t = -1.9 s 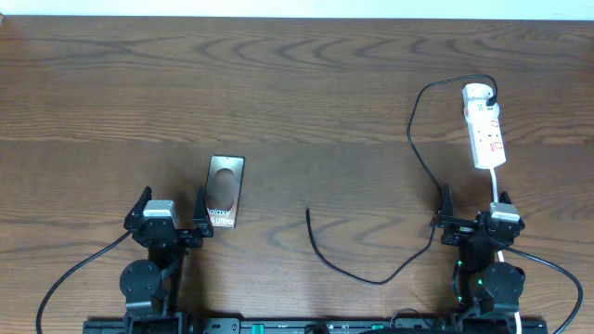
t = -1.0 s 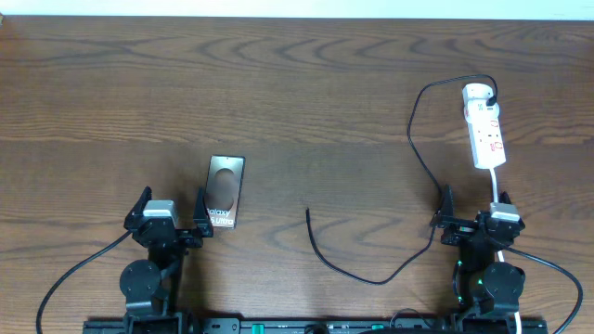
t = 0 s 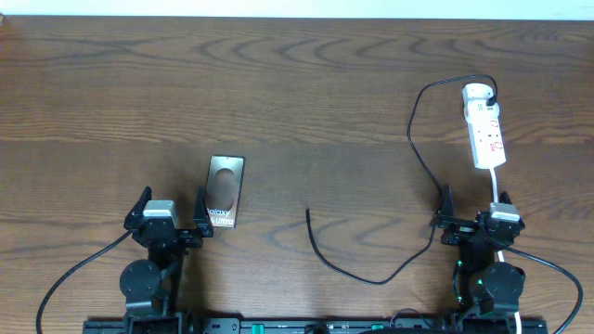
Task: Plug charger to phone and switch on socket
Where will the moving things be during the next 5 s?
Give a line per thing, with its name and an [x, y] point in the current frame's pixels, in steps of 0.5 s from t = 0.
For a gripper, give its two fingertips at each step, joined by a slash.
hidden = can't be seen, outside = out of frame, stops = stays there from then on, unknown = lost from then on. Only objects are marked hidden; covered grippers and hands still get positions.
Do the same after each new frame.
robot's left gripper: [154, 189]/[201, 190] [154, 189]/[201, 190] [154, 189]/[201, 190] [154, 189]/[201, 190] [159, 192]/[204, 190] [151, 156]/[197, 144] [173, 171]/[213, 158] [192, 168]/[232, 166] [192, 162]/[232, 160] [191, 161]/[233, 159] [198, 172]/[239, 171]

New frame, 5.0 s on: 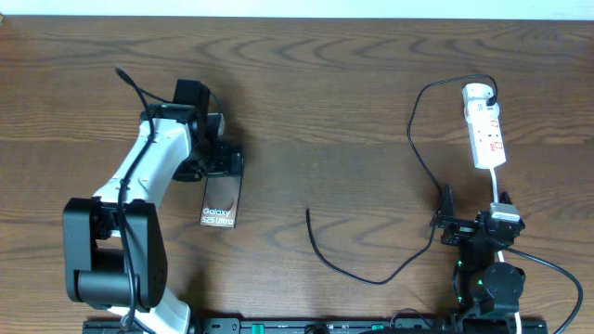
robot's left gripper: [198, 172]/[239, 171] [200, 172]/[242, 172] [201, 175]/[241, 176] [203, 182]/[242, 183] [202, 186]/[242, 186] [203, 184]/[243, 185] [208, 182]/[248, 185] [207, 184]/[247, 186] [206, 187]/[246, 189] stops

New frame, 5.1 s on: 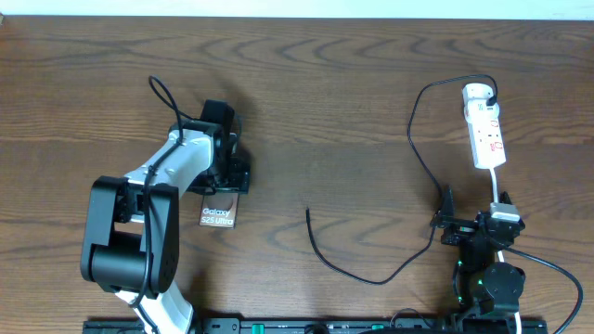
robot's left gripper: [207, 189]/[242, 190] [208, 189]/[240, 190] [209, 189]/[239, 190] [209, 189]/[239, 190] [209, 189]/[239, 190] [209, 189]/[239, 190] [209, 189]/[239, 190] [215, 191]/[245, 192] [219, 185]/[250, 184] [219, 183]/[250, 182] [212, 180]/[244, 179]

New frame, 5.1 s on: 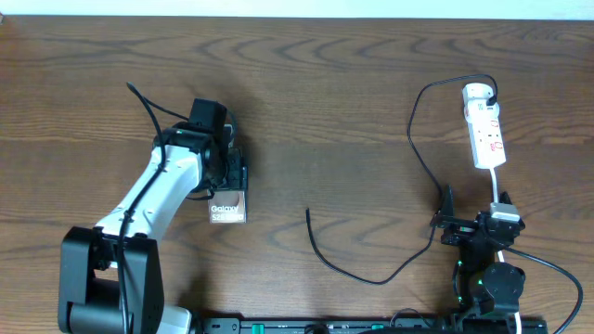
Galaxy S25 Ultra phone: [226, 185] [227, 189] [227, 192] [226, 196] [225, 199] stops
robot's left gripper: [211, 182]/[243, 181] [212, 185]/[243, 184] [214, 190]/[244, 189] [213, 193]/[244, 192] [212, 196]/[243, 195] [208, 197]/[245, 196] [206, 203]/[244, 201] [205, 203]/[243, 202] [203, 202]/[241, 202] [202, 202]/[241, 202] [207, 198]/[247, 201]

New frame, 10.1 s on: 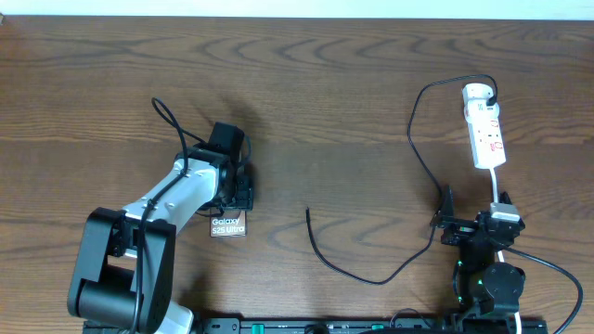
Galaxy S25 Ultra phone: [227, 200] [228, 198] [229, 187] [231, 179] [233, 175] [234, 167] [238, 160] [243, 162] [241, 167] [218, 190] [198, 199]
robot's left gripper: [215, 202]/[245, 203] [214, 205]/[244, 205] [216, 184]/[247, 184] [216, 177]/[248, 174] [220, 178]/[250, 167] [223, 173]/[246, 150] [236, 172]/[248, 142] [251, 177]/[254, 140] [252, 177]/[254, 140] [208, 209]/[217, 174] [188, 216]/[199, 183]

